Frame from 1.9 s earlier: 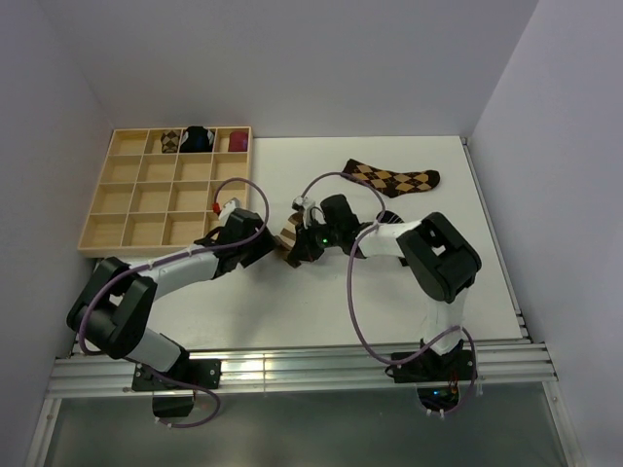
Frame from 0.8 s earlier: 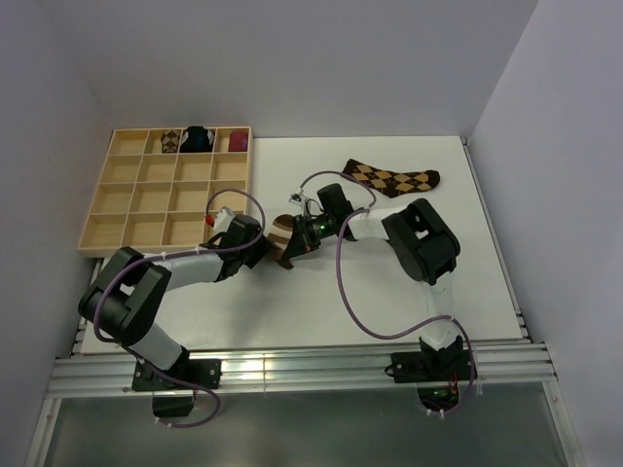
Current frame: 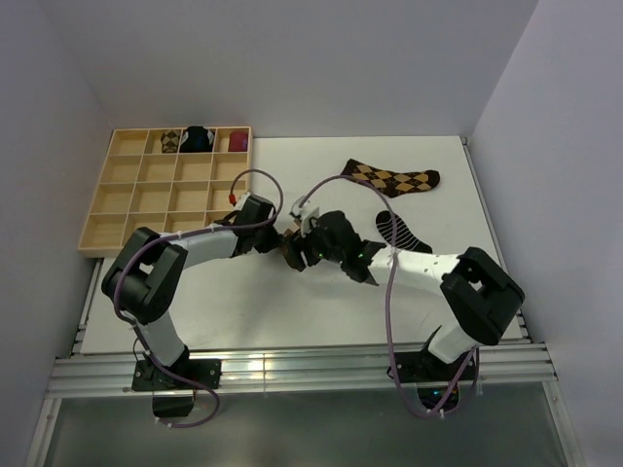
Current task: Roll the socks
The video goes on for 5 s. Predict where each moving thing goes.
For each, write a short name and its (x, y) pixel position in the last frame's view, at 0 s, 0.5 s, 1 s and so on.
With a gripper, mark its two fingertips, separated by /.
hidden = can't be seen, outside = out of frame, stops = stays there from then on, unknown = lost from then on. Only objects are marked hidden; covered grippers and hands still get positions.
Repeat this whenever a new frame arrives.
robot's left gripper: (280, 244)/(283, 242) (281, 247)/(284, 246) (281, 248)/(284, 246) (277, 248)/(287, 244) (268, 256)/(284, 247) (269, 256)/(285, 248) (274, 254)/(291, 246) (280, 254)/(288, 250) stops
robot's right gripper: (286, 255)/(301, 241) (281, 274)/(295, 255) (287, 265)/(292, 257) (291, 258)/(291, 258) (292, 260)/(292, 260) (292, 261)/(292, 261) (293, 260)/(293, 260) (294, 259)/(294, 259) (299, 255)/(306, 252) (286, 258)/(298, 248) (289, 263)/(300, 252)

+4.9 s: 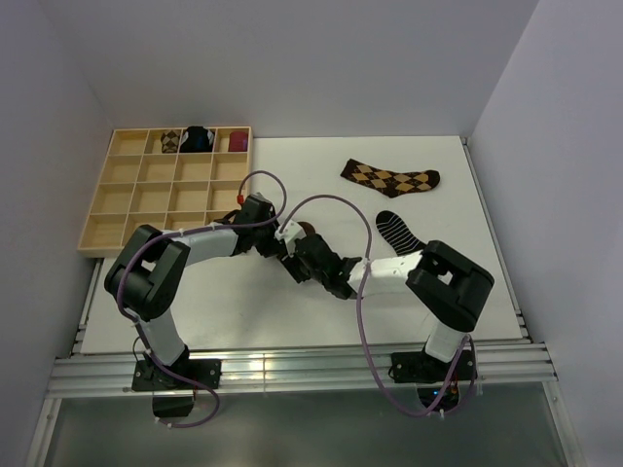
brown and cream striped sock: (297, 243) (297, 243) hidden (282, 255) (282, 256) stops
robot's left gripper: (284, 252)/(291, 247) (284, 251)/(292, 247) (283, 250)/(290, 245) (270, 255)/(284, 246) (255, 259)/(269, 247) (259, 270)/(271, 257) (259, 266)/(270, 251) (268, 262)/(273, 253) stops
robot's right gripper: (289, 264)/(300, 253) (288, 262)/(301, 249) (289, 256)/(298, 247) (285, 264)/(293, 256) (283, 264)/(290, 259) (279, 264)/(285, 262) (277, 271)/(283, 271) (278, 271)/(284, 272) (293, 265)/(304, 260) (276, 274)/(291, 258) (279, 281)/(293, 265)

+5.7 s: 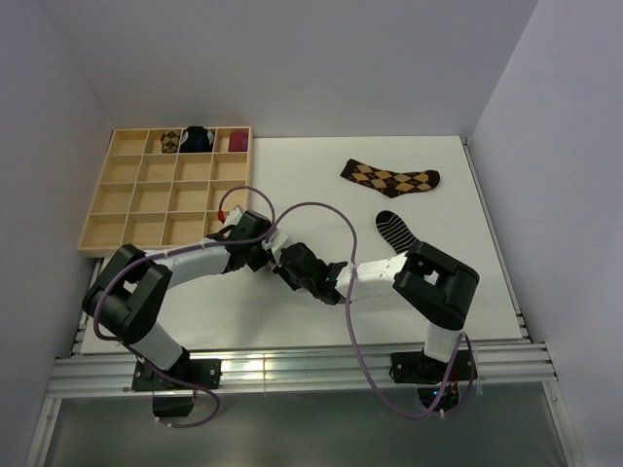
robot's right gripper: (286, 269)/(286, 269) (289, 263)/(291, 262) (281, 266)/(282, 266) (282, 268)/(285, 268) (287, 258)/(301, 249) (276, 274)/(291, 258) (277, 276)/(291, 260) (283, 266)/(283, 266) (284, 266)/(284, 266) (282, 268)/(285, 266) (292, 244)/(310, 235)

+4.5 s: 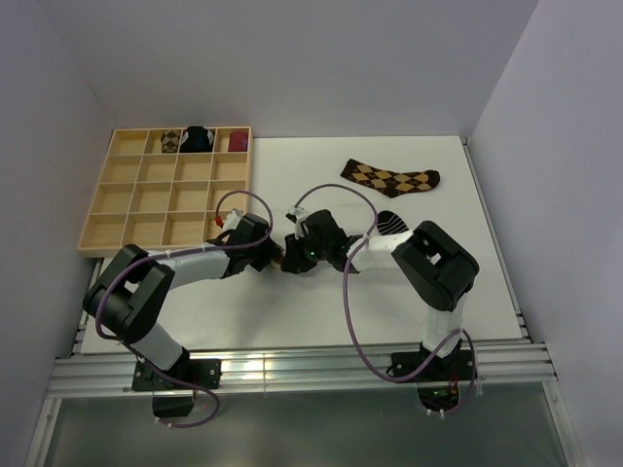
brown and cream striped sock: (278, 259) (268, 252) (212, 223) (144, 201) (144, 197) (151, 201) (153, 201) (154, 200) (152, 198) hidden hidden
robot's left gripper: (271, 259)/(280, 250) (263, 259)/(272, 252) (200, 218)/(209, 209) (127, 204)/(134, 195) (131, 195)/(138, 186) (145, 201)/(152, 193) (152, 204)/(159, 196) (152, 208)/(162, 197) (147, 210)/(164, 191) (125, 206)/(148, 181) (198, 224)/(225, 212)
robot's right gripper: (282, 268)/(286, 266) (296, 242)/(314, 233) (326, 238)/(355, 228) (324, 243)/(352, 232) (322, 247)/(350, 236) (321, 249)/(348, 238) (321, 249)/(348, 238) (321, 249)/(348, 239) (323, 249)/(351, 238) (342, 228)/(374, 225) (388, 225)/(412, 238)

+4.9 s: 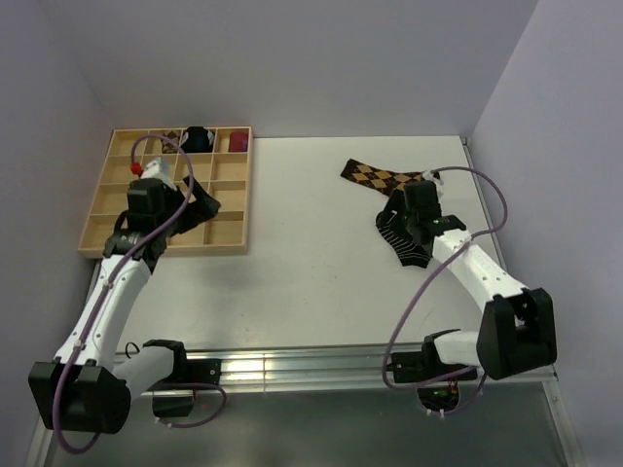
black sock with thin white stripes: (401, 239) (393, 236) (353, 247) (349, 249) (347, 249) (331, 249) (331, 248) (331, 247) (331, 247) (326, 250) (318, 255)
robot's left gripper: (190, 217)/(217, 203) (207, 233)/(234, 225) (209, 234)/(235, 226) (209, 234)/(235, 227) (209, 235)/(235, 227) (207, 234)/(234, 226) (202, 234)/(228, 224) (203, 234)/(228, 224) (204, 234)/(229, 225) (211, 232)/(234, 222) (233, 249)/(255, 237)
robot's right gripper: (382, 222)/(408, 234) (394, 240)/(413, 255) (320, 249)/(339, 259) (334, 236)/(347, 237) (340, 260)/(346, 260) (306, 260)/(317, 260) (299, 262)/(314, 257) (299, 264)/(309, 259) (303, 264)/(310, 260) (305, 266)/(305, 266) (285, 281)/(285, 281)

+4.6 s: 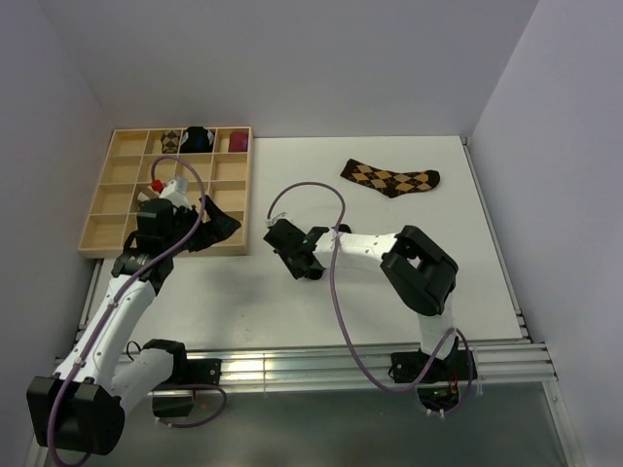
black sock with thin white stripes: (323, 251) (317, 256) (310, 260) (304, 265) (307, 264) (307, 261) (310, 259) stops
robot's left gripper: (215, 233)/(239, 223) (235, 251)/(257, 239) (255, 271)/(274, 259) (273, 271)/(283, 267) (278, 271)/(282, 269) (270, 269)/(278, 265) (273, 279)/(281, 275) (281, 276)/(291, 271) (287, 252)/(294, 249) (297, 253)/(303, 251) (300, 260)/(305, 258)
robot's right gripper: (301, 270)/(301, 270) (286, 278)/(286, 278) (286, 281)/(286, 281) (287, 281)/(287, 281) (292, 280)/(292, 280) (299, 280)/(299, 280) (302, 277)/(302, 277) stops

